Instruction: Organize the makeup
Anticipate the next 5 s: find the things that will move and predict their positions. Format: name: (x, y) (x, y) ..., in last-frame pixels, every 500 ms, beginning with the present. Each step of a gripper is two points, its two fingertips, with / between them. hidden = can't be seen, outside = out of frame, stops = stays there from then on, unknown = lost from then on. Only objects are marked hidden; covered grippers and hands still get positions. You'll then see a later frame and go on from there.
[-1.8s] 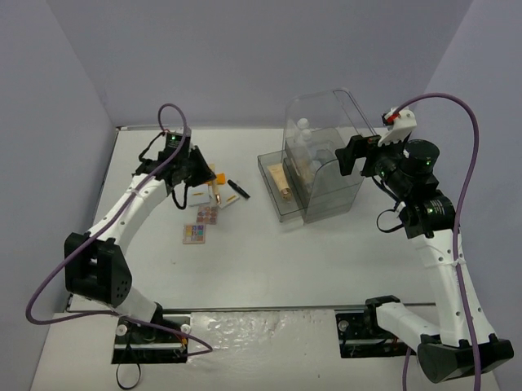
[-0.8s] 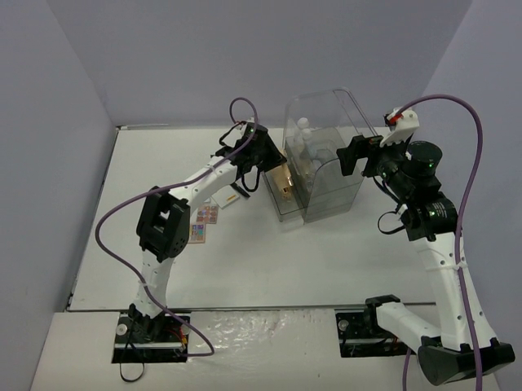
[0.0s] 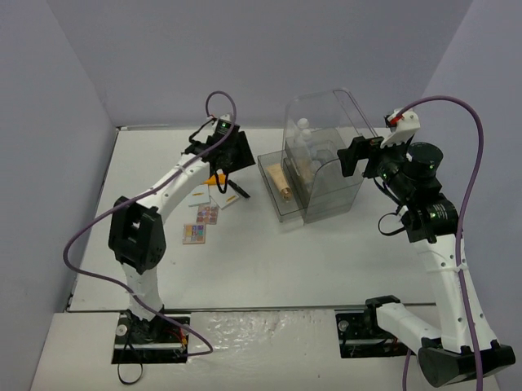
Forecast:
black mascara stick: (238, 189) (238, 189) (239, 189) (239, 189) (244, 182) (264, 163) (285, 161) (289, 167) stops
robot's left gripper: (241, 167)/(252, 163) (228, 188)/(238, 184) (237, 189)/(246, 184) (238, 190)/(244, 187) (240, 186)/(241, 185) (270, 163)/(274, 161) (279, 169)/(288, 164) (210, 164)/(229, 165) (195, 172)/(213, 185) (193, 173)/(209, 184) (201, 179)/(209, 184)

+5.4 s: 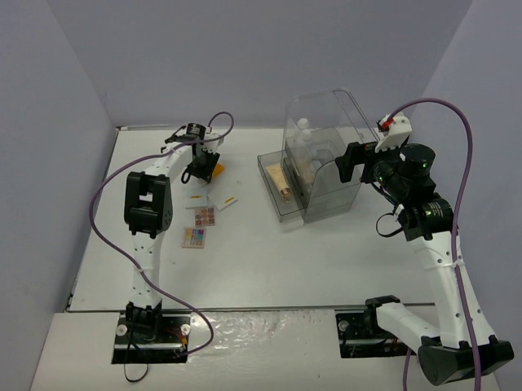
orange tube with white cap: (211, 174) (231, 164) (280, 157) (289, 163) (288, 165) (291, 174) (292, 177) (292, 177) (296, 175) (305, 172) (325, 165)
clear plastic drawer: (293, 179) (293, 179) (293, 179) (293, 179) (293, 179) (293, 179) (293, 179) (293, 179) (298, 178) (306, 176) (320, 172)
robot's left gripper: (203, 178)/(209, 181) (214, 165)/(220, 164) (277, 168)/(283, 165) (287, 172)/(292, 168) (287, 174)/(292, 170) (285, 182)/(296, 173) (273, 173)/(286, 167) (230, 187)/(245, 188) (249, 185)/(266, 193) (265, 178)/(279, 188) (278, 171)/(293, 181)
robot's right gripper: (337, 159)/(368, 153) (337, 159)/(368, 153) (336, 159)/(367, 153) (338, 159)/(370, 152) (339, 159)/(371, 152) (339, 159)/(371, 152) (339, 157)/(370, 151) (352, 103)/(382, 103) (342, 110)/(363, 114) (339, 115)/(360, 119) (338, 118)/(359, 121)

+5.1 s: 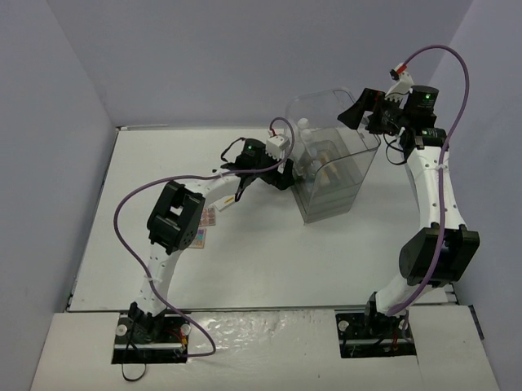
clear plastic drawer: (319, 182) (319, 182) (319, 182) (319, 182) (319, 182) (319, 182) (319, 182) (319, 182) (318, 182) (306, 185) (297, 188)
robot's left gripper: (279, 171)/(294, 181) (272, 179)/(289, 184) (284, 179)/(292, 175) (287, 180)/(291, 177) (289, 180)/(291, 179) (289, 183)/(291, 182) (291, 183)/(292, 182) (292, 182)/(293, 181) (292, 181)/(292, 181) (278, 186)/(278, 186) (267, 189)/(267, 189)

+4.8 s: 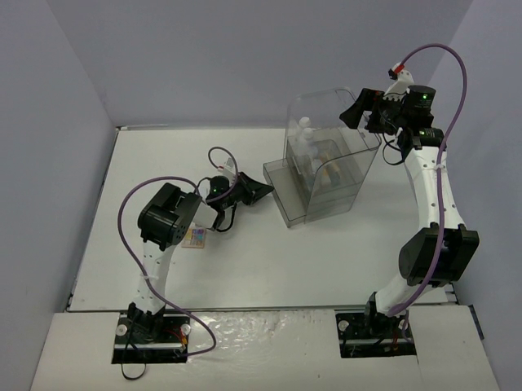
white compact with yellow label: hidden hidden hidden (196, 198) (196, 198) (196, 198) (196, 198) (196, 198) (201, 194) (238, 167) (259, 173)
robot's left gripper: (272, 188)/(272, 188) (265, 189)/(265, 189) (266, 187)/(266, 187) (260, 190)/(268, 182) (215, 175)/(238, 171) (180, 201)/(205, 198) (183, 202)/(207, 199) (184, 206)/(206, 203) (186, 203)/(204, 202) (238, 172)/(256, 179) (266, 178)/(280, 189)
robot's right gripper: (341, 117)/(363, 119) (341, 117)/(363, 119) (341, 117)/(364, 119) (341, 117)/(364, 119) (354, 110)/(381, 112) (354, 123)/(388, 121) (356, 131)/(390, 130) (355, 132)/(389, 131) stops

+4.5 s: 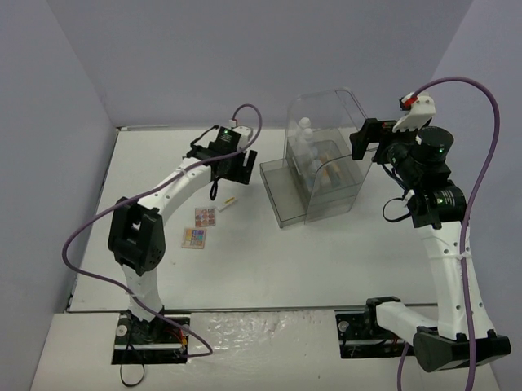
white compact with yellow label: (237, 167) (258, 173) (279, 178) (283, 181) (283, 181) (283, 181) (283, 181) (283, 181) (283, 181) (283, 181) hidden
white compact with yellow label: (223, 196) (223, 196) (223, 196) (223, 196) (223, 196) (223, 196) (223, 196) (223, 196) (225, 195) (269, 186) (279, 189)
robot's left gripper: (228, 173)/(247, 178) (265, 177)/(279, 188) (269, 177)/(282, 189) (267, 174)/(280, 189) (262, 175)/(279, 190) (218, 170)/(241, 178) (212, 194)/(232, 204) (213, 192)/(233, 203) (219, 195)/(234, 203) (265, 182)/(279, 193) (282, 174)/(296, 184)
robot's right gripper: (352, 135)/(385, 133) (354, 136)/(388, 134) (354, 137)/(388, 134) (353, 139)/(388, 136) (353, 139)/(387, 136) (352, 141)/(386, 138) (350, 143)/(384, 140) stops

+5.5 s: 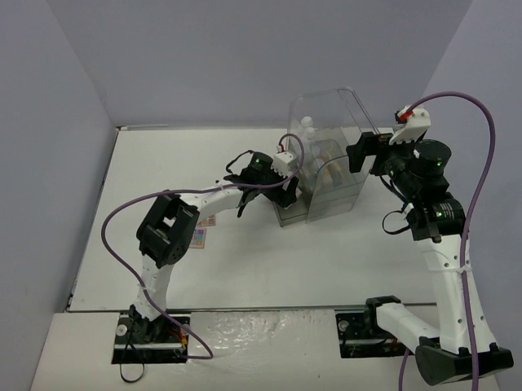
pink-brown eyeshadow palette: (205, 217) (205, 217) (205, 217) (205, 217) (205, 217) (205, 217) (237, 185) (271, 187) (281, 195) stops
robot's left gripper: (280, 188)/(294, 198) (275, 192)/(290, 205) (265, 176)/(285, 191) (195, 201)/(221, 202) (191, 214)/(216, 212) (197, 215)/(213, 213) (232, 176)/(248, 178) (273, 180)/(287, 188) (275, 182)/(291, 193) (254, 181)/(276, 193) (185, 218)/(212, 218)

